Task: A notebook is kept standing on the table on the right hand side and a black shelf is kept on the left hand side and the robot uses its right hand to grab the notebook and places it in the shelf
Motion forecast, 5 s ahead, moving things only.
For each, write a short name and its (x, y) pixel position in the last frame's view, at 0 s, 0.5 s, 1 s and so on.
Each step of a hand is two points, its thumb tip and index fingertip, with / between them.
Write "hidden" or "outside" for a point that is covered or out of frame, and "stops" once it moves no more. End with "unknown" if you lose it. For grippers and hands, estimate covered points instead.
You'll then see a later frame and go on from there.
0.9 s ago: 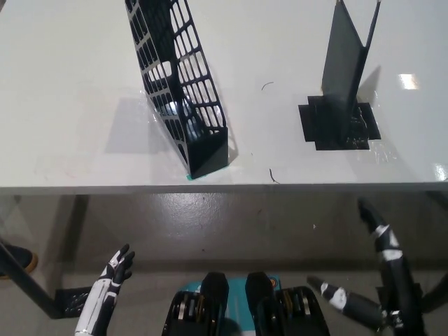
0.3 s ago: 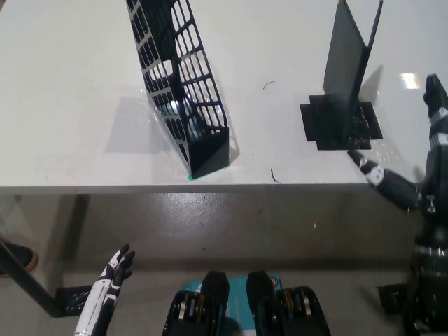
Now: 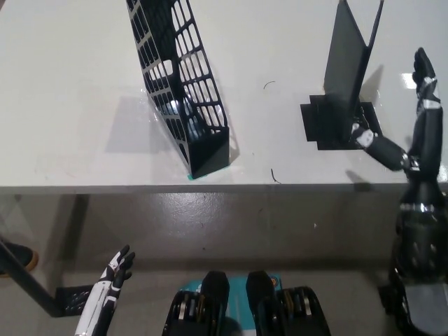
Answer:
black notebook: (347, 67) (347, 67) (351, 66) (378, 37) (389, 28) (383, 40) (340, 9) (258, 0) (230, 15) (225, 4) (218, 0)
left robot hand: (129, 263)/(129, 245) (130, 265)/(129, 247) (125, 274)/(127, 255) (125, 276)/(125, 259) (124, 281)/(124, 264) (124, 282)/(124, 265) (124, 281)/(125, 264) (125, 276)/(125, 259) (128, 279)/(129, 262) stops
right robot hand: (346, 119)/(421, 48) (314, 92)/(383, 42) (320, 81)/(382, 60) (382, 24)/(417, 36) (390, 11)/(428, 19) (385, 28)/(428, 37) (339, 7)/(402, 8) (272, 0)/(322, 0) (223, 0)/(274, 0) (216, 0)/(267, 0) (208, 0)/(257, 0)

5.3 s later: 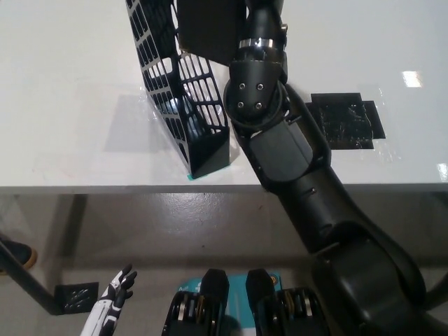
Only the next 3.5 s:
black notebook: (213, 0) (201, 8) (185, 35) (171, 61) (175, 68) stops
left robot hand: (130, 281)/(131, 265) (132, 281)/(133, 264) (135, 278)/(137, 261) (140, 279)/(142, 262) (141, 281)/(142, 264) (141, 283)/(142, 265) (141, 284)/(143, 267) (137, 280)/(139, 262)
right robot hand: (202, 0)/(249, 0) (189, 0)/(230, 0) (168, 0)/(216, 0) (134, 2)/(195, 0) (135, 8)/(204, 0) (196, 0)/(279, 0) (298, 109)/(367, 35) (305, 286)/(373, 212)

